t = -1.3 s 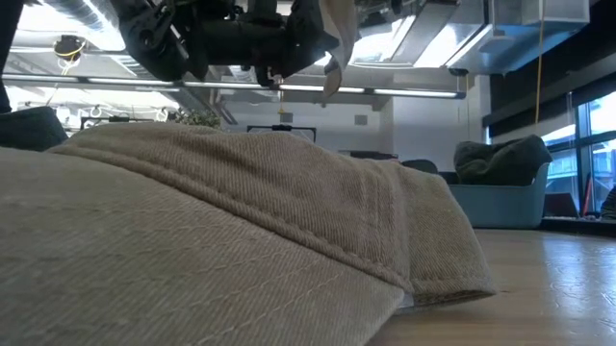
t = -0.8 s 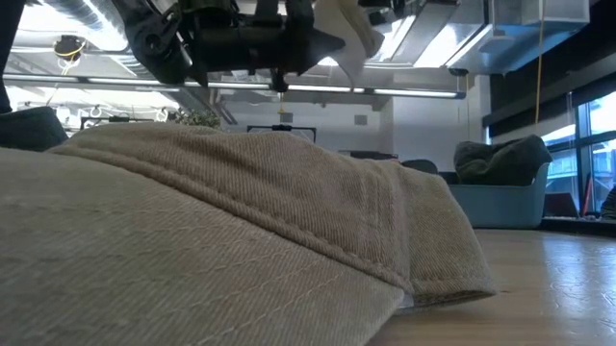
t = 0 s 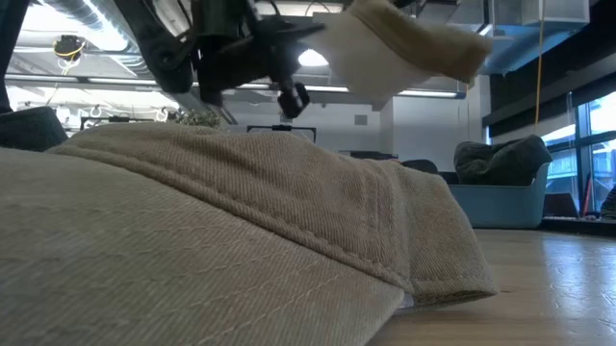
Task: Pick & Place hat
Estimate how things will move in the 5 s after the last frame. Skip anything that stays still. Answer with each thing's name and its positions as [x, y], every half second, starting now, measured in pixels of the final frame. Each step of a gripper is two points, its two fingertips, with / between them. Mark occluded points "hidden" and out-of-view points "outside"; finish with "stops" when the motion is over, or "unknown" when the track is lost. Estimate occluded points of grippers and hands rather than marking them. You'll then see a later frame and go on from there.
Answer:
tan baseball cap: [395, 48] [383, 39] [372, 30] [361, 21] [352, 16] [347, 14] [346, 14] [347, 14] [348, 15] [348, 17] [355, 33]
robot's left gripper: [322, 29]/[322, 28] [266, 12]/[265, 10] [271, 12]/[270, 10] outside outside outside outside outside outside outside [276, 17]/[272, 13]
robot's right gripper: [393, 9]/[392, 10] [436, 16]/[418, 25] [442, 50]/[420, 38] [448, 33]/[427, 26] [446, 16]/[423, 17] outside [456, 1]/[438, 17] outside outside/[407, 8] [409, 15]/[408, 16] outside

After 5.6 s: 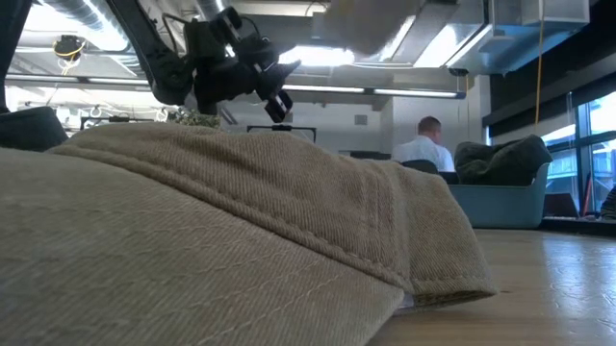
tan baseball cap: [368, 17] [369, 24] [372, 65] [365, 119] [366, 131] [367, 132] [375, 130] [379, 135] [381, 138] [376, 144] [368, 150]
robot's left gripper: [301, 58]/[295, 46] [294, 50]/[286, 38] outside [252, 6]/outside [257, 16]/[246, 3] [257, 16]/[246, 3] [258, 20]/[247, 7] [264, 34]/[254, 22] stops
robot's right gripper: outside outside [369, 17]/[369, 17] [362, 83]/[362, 83] [370, 94]/[370, 94] [372, 95]/[372, 95] [372, 90]/[371, 90] [379, 97]/[379, 97] [379, 103]/[379, 103] [379, 103]/[379, 102] [373, 94]/[371, 95]

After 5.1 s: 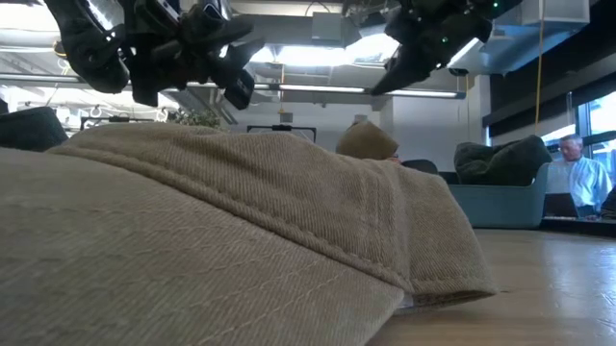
dark green baseball cap: hidden hidden hidden hidden hidden hidden hidden hidden [399, 89] [424, 72] [451, 111]
robot's left gripper: [264, 42]/[254, 29] [268, 56]/[259, 43] [269, 55]/[260, 43] [269, 56]/[260, 44] [269, 56]/[260, 44] [269, 57]/[260, 46] [269, 58]/[260, 46] [268, 58]/[260, 47] [267, 68]/[258, 57] [273, 78]/[267, 67] [275, 80]/[269, 69]
robot's right gripper: [374, 92]/[372, 94] [384, 123]/[380, 126] [388, 155]/[385, 157] [381, 169]/[378, 171] [376, 211]/[371, 214] [359, 244]/[357, 243] [360, 232]/[360, 232] [384, 139]/[383, 140] [397, 24]/[396, 26] [435, 19]/[435, 18] [453, 80]/[452, 79]

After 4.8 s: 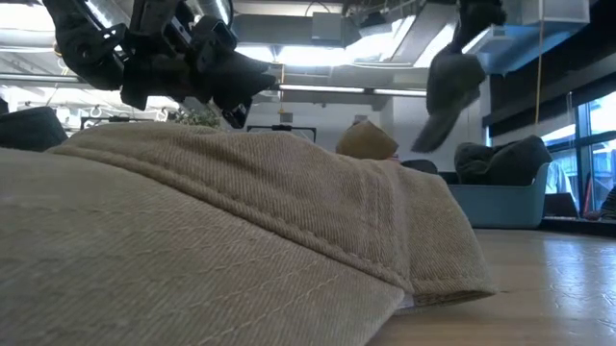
dark green baseball cap: [449, 97] [453, 133] [460, 136] [466, 140] [475, 150] [482, 160] stops
robot's left gripper: [275, 80]/[269, 69] [275, 80]/[269, 69] [275, 79]/[268, 69] [275, 79]/[268, 69] [273, 76]/[266, 65] [272, 75]/[264, 63] [272, 75]/[264, 63] [272, 75]/[264, 64] [263, 102]/[255, 93] [255, 135]/[249, 127] [277, 155]/[272, 148]
robot's right gripper: [449, 54]/[448, 52] [449, 96]/[448, 93] [435, 91]/[433, 88] [457, 102]/[454, 99] [469, 119]/[465, 117] [471, 127]/[467, 124] [479, 124]/[468, 114] [476, 92]/[468, 80] [445, 76]/[438, 82] [416, 95]/[409, 101] [418, 117]/[411, 122]

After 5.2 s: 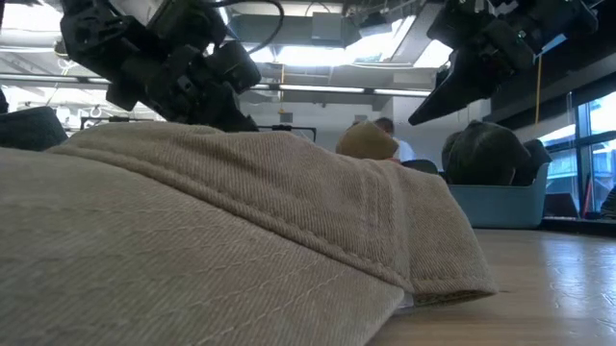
beige baseball cap: [217, 236] [215, 238] [213, 240] [212, 240] [212, 240] [234, 237] [290, 229] [318, 226] [319, 228] [320, 229] [315, 230]
beige baseball cap: hidden hidden hidden hidden hidden hidden [323, 163] [324, 171] [325, 182] [325, 187] hidden
robot's left gripper: [281, 164]/[275, 155] [261, 195]/[255, 188] [274, 179]/[274, 179] [270, 180]/[268, 175] [268, 197]/[266, 192] [292, 163]/[292, 163] [327, 126]/[327, 126] [317, 148]/[317, 148] [315, 154]/[315, 154] [300, 178]/[300, 178] [307, 198]/[307, 197]
robot's right gripper: [418, 116]/[410, 122] [418, 116]/[410, 122] [422, 77]/[403, 92] [422, 77]/[403, 92] [418, 81]/[401, 95] [405, 115]/[388, 122] [394, 108]/[377, 108] [379, 162]/[371, 150] [371, 209]/[368, 196] [374, 230]/[370, 221] [365, 213]/[362, 206]

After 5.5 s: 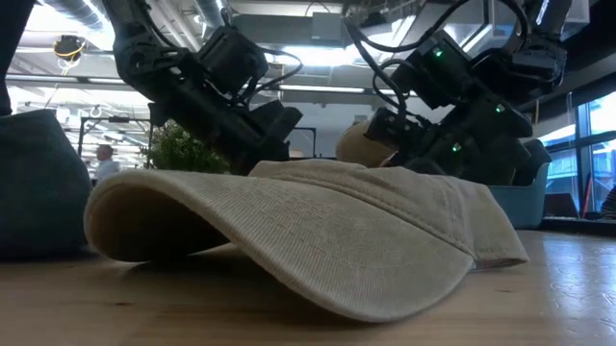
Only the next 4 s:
beige baseball cap: [310, 232] [318, 232] [325, 232] stops
beige baseball cap: hidden hidden hidden [357, 135] [359, 81] [340, 98] [335, 140] [336, 140] [336, 150]
robot's left gripper: [307, 197]/[307, 197] [308, 195]/[308, 195] [315, 151]/[319, 147] [293, 90]/[298, 81] [285, 107]/[290, 99] [284, 105]/[289, 97] [280, 113]/[285, 105] stops
robot's right gripper: [369, 249]/[367, 243] [371, 248]/[370, 245] [380, 190]/[379, 189] [360, 87]/[359, 86] [340, 6]/[340, 5] [335, 54]/[336, 53] [338, 103]/[338, 102] [337, 102]/[338, 100] [336, 123]/[337, 121]

